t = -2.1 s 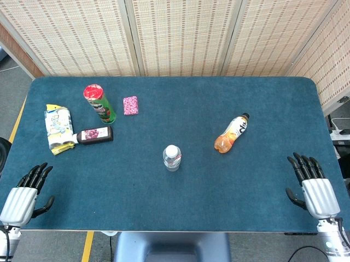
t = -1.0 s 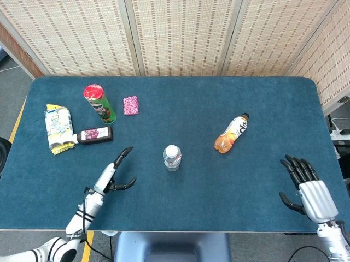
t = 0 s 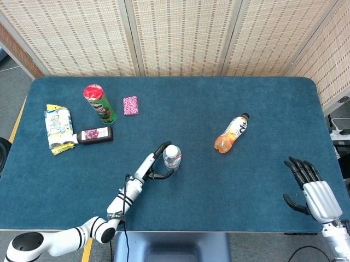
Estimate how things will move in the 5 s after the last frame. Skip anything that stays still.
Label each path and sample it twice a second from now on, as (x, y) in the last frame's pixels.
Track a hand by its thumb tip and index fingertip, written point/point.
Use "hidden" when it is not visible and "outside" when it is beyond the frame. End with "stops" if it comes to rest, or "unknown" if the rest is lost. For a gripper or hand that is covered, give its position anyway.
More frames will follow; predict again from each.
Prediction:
clear plastic water bottle: (172, 158) (175, 158) (176, 161) (176, 160) (180, 164) (180, 165) (181, 165) (181, 166) (183, 168) stops
white bottle cap: (172, 151) (177, 151) (179, 153) (178, 152) (185, 158) (185, 158) (183, 159) (182, 160) (185, 163) stops
left robot hand: (173, 170)/(171, 142) (182, 166)/(178, 139) (183, 166)/(176, 146) (184, 165)/(176, 146) (189, 170)/(183, 151) (190, 170)/(184, 151) (190, 170)/(185, 151) (192, 171)/(187, 152) (192, 174)/(186, 154) (191, 179)/(187, 156) (194, 175)/(192, 156)
right robot hand: (284, 195)/(285, 162) (285, 194)/(287, 161) (283, 194)/(283, 161) (248, 182)/(242, 154) (215, 157)/(208, 145) (201, 162)/(192, 151) (198, 164)/(188, 151) (195, 166)/(185, 153) (191, 169)/(180, 155) (192, 173)/(177, 157) (201, 168)/(186, 150)

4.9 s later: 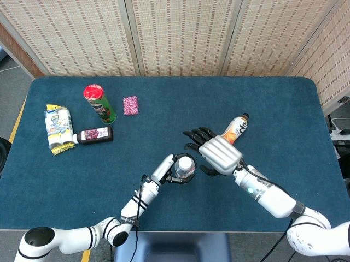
clear plastic water bottle: (184, 169) (185, 169) (186, 171) (186, 171) (185, 170) (185, 170) (185, 170) (174, 162) (163, 162) stops
white bottle cap: (186, 163) (187, 163) (188, 166) hidden (188, 165) (188, 165) (177, 213) hidden hidden hidden hidden
left robot hand: (194, 175)/(191, 156) (195, 175)/(192, 156) (196, 178)/(192, 158) (196, 178)/(192, 159) (195, 177)/(192, 158) (195, 177)/(193, 157) (195, 176)/(192, 157) (183, 167)/(182, 150) (172, 167)/(170, 151) (170, 169)/(166, 141) (164, 170)/(161, 137)
right robot hand: (201, 166)/(185, 148) (201, 172)/(186, 154) (199, 174)/(183, 158) (196, 182)/(177, 163) (205, 172)/(189, 155) (206, 174)/(191, 157) (205, 173)/(190, 156) (214, 168)/(200, 150) (217, 171)/(202, 152) (218, 174)/(200, 151) (221, 175)/(202, 149)

